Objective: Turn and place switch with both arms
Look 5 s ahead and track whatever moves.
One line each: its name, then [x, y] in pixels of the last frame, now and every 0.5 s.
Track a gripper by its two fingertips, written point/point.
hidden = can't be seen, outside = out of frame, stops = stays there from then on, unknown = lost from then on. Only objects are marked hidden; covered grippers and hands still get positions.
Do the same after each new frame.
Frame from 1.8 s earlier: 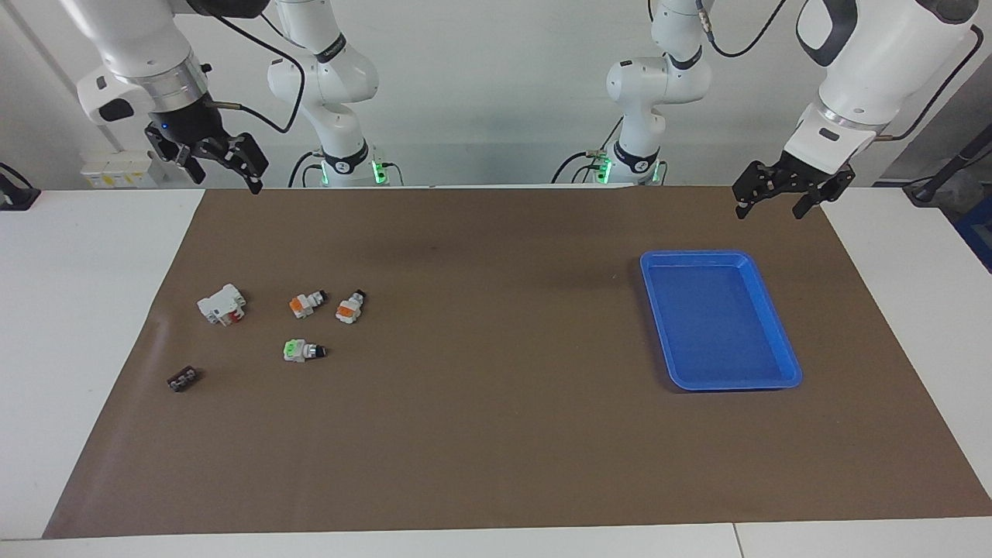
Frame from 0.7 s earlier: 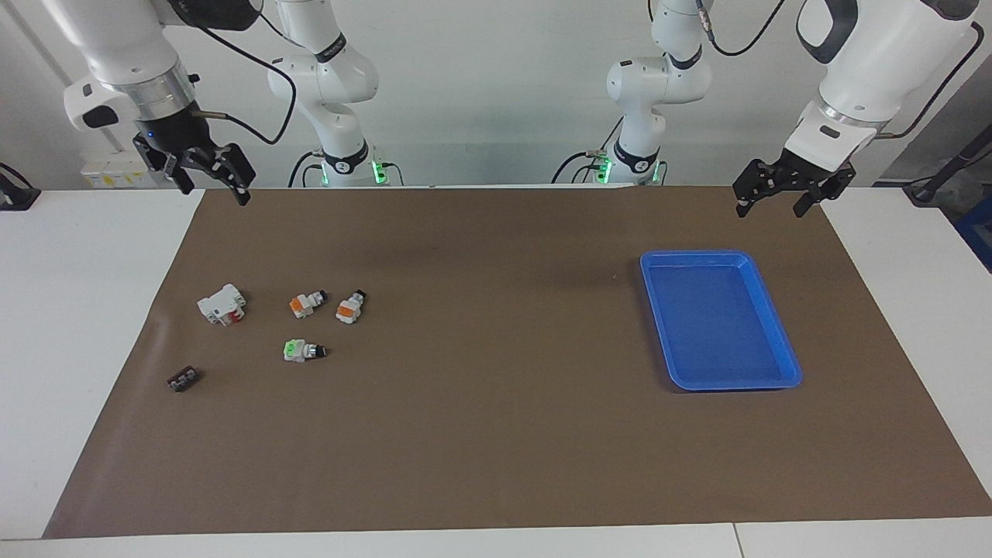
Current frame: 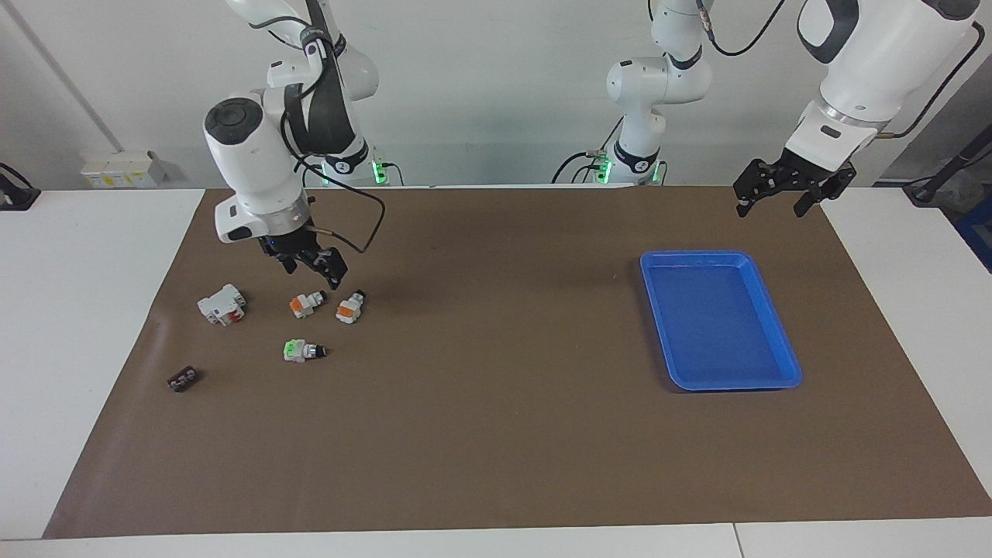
white and orange switch with black knob: [350, 307] [350, 307] [350, 307] [352, 309] [369, 309] [455, 283] [538, 255] [592, 228] [608, 212] [613, 212] [622, 206]
robot's left gripper: [743, 212]/[796, 212] [743, 212]/[796, 212] [743, 212]/[796, 212] [744, 212]/[796, 212] [748, 213]/[800, 213] [751, 218]/[804, 217] [735, 230]/[781, 230] [714, 223]/[742, 228] [682, 202]/[697, 206] [683, 195]/[691, 195] [668, 194]/[673, 190]
robot's right gripper: [293, 271]/[333, 285] [315, 295]/[351, 311] [325, 296]/[359, 313] [343, 309]/[368, 321] [362, 311]/[373, 322] [444, 287]/[450, 301] [549, 260]/[551, 276] [600, 220]/[606, 234] [606, 214]/[612, 228] [612, 215]/[615, 229] [629, 198]/[633, 212]

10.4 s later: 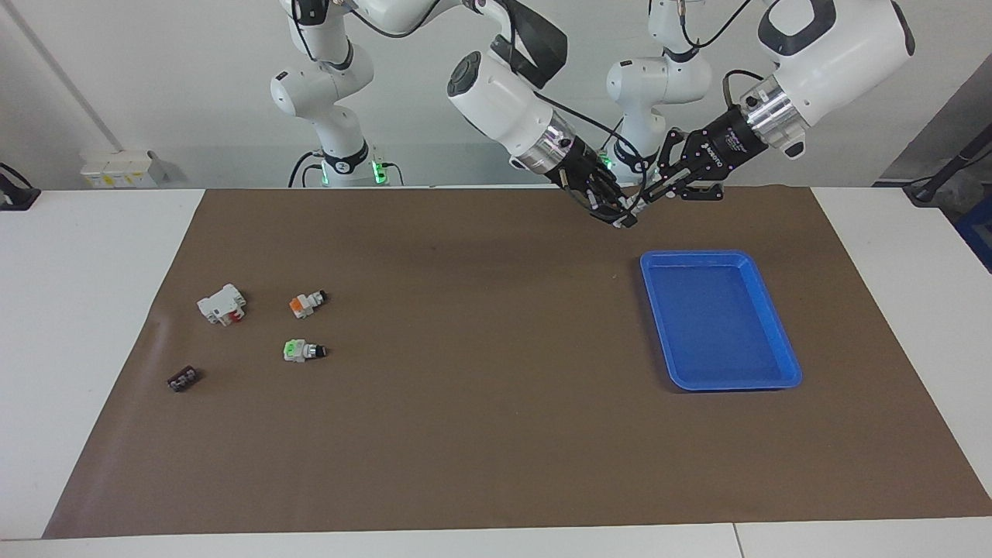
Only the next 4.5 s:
white and orange switch with black knob: [631, 212] [649, 230] [664, 239] [697, 240] [719, 239] [718, 250] [714, 267] stops
robot's left gripper: [652, 198]/[648, 193] [672, 217]/[668, 212] [687, 229]/[683, 224] [720, 234]/[718, 230] [737, 233]/[739, 230] [728, 237]/[732, 236] [724, 263]/[729, 263] [728, 262]/[763, 259] [726, 236]/[772, 237] [746, 196]/[796, 197]
robot's right gripper: [630, 209]/[634, 223] [629, 186]/[636, 213] [565, 187]/[586, 209] [438, 236]/[474, 252] [315, 255]/[362, 265] [210, 211]/[264, 217] [213, 205]/[268, 211] [221, 197]/[275, 204] [214, 190]/[269, 197] [216, 188]/[271, 195]

